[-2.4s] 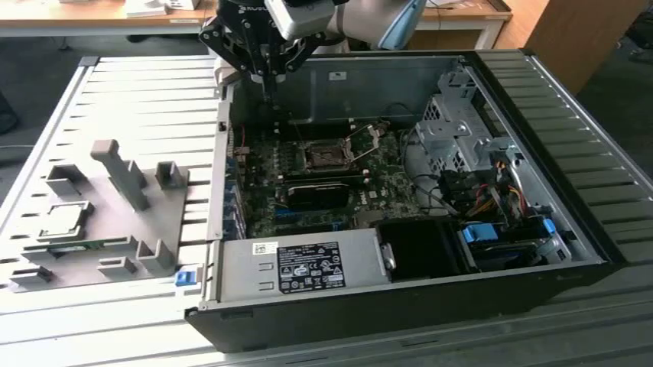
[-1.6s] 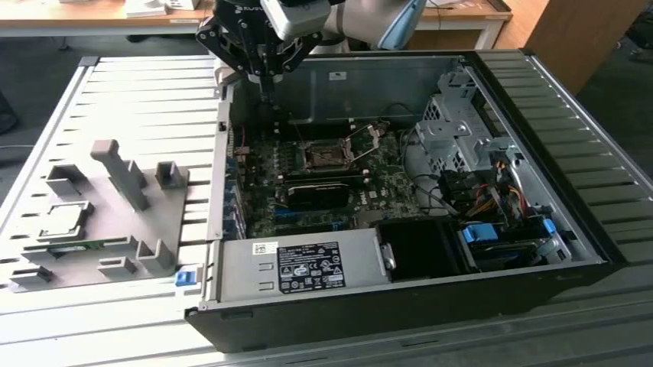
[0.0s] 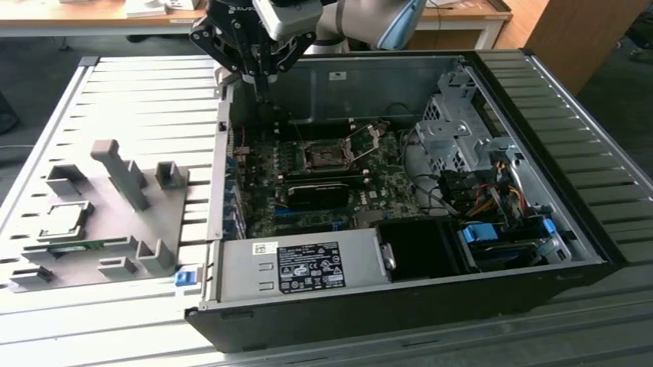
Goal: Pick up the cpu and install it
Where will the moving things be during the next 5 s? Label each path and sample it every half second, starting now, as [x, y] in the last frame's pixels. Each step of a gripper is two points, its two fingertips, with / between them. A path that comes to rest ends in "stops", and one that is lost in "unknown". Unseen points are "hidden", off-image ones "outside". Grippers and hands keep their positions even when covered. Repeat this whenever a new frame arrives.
gripper: [267, 108]/[266, 108] [265, 108]/[265, 108] [264, 109]/[264, 109] [263, 109]/[263, 109] [262, 109]/[261, 109] [260, 109]/[260, 109] [259, 109]/[258, 109] [257, 110]/[256, 110] [255, 110]/[255, 110] stops

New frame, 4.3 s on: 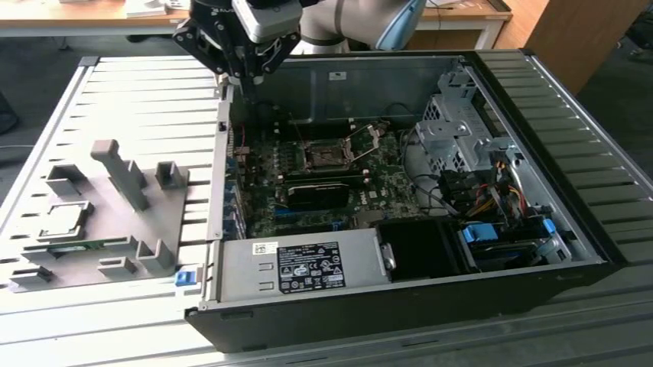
gripper: [254, 110]/[253, 110] [252, 110]/[252, 110] [251, 111]/[250, 111] [250, 111]/[249, 111] [248, 111]/[248, 111] [247, 112]/[246, 112] [245, 112]/[245, 112] [243, 112]/[243, 112] stops

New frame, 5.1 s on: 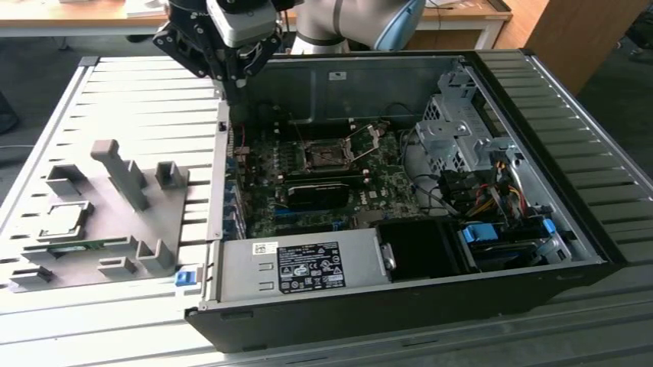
gripper: [238, 113]/[238, 113] [236, 113]/[236, 113] [235, 114]/[234, 114] [233, 114]/[232, 114] [231, 114]/[230, 114] [229, 115]/[228, 115] [227, 115]/[226, 115] [225, 115]/[225, 115] [223, 116]/[223, 116] stops

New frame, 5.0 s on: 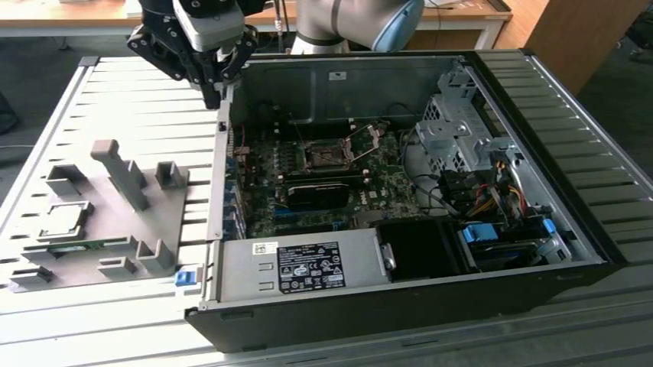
gripper: [219, 116]/[218, 116] [217, 117]/[216, 117] [215, 117]/[214, 117] [213, 118]/[212, 118] [211, 118]/[210, 118] [209, 118]/[209, 118] [207, 119]/[207, 119] [205, 119]/[204, 119] [201, 120]/[200, 120] [198, 121]/[197, 121] [195, 121]/[195, 121]

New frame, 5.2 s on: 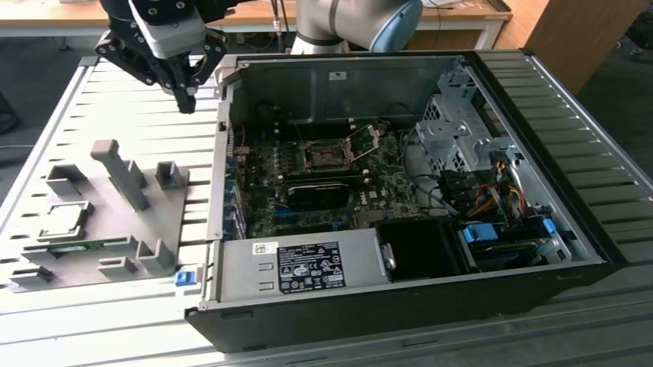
gripper: [194, 121]/[194, 121] [191, 122]/[191, 122] [189, 122]/[188, 122] [186, 123]/[186, 123] [183, 123]/[183, 123] [180, 124]/[180, 124] [172, 125]/[171, 125] [167, 126]/[166, 126] [164, 126]/[163, 126] [161, 127]/[160, 127] [158, 127]/[158, 127]

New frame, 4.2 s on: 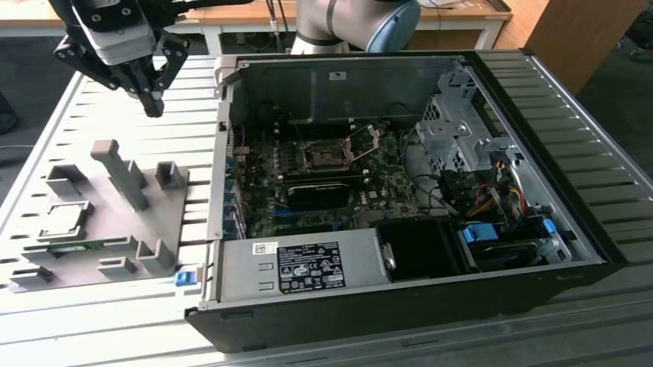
gripper: [162, 126]/[162, 126] [160, 127]/[159, 127] [157, 128]/[156, 128] [153, 128]/[153, 128] [150, 129]/[149, 129] [146, 130]/[146, 130] [143, 130]/[143, 130] [141, 130]/[140, 130] [138, 131]/[137, 131] stops

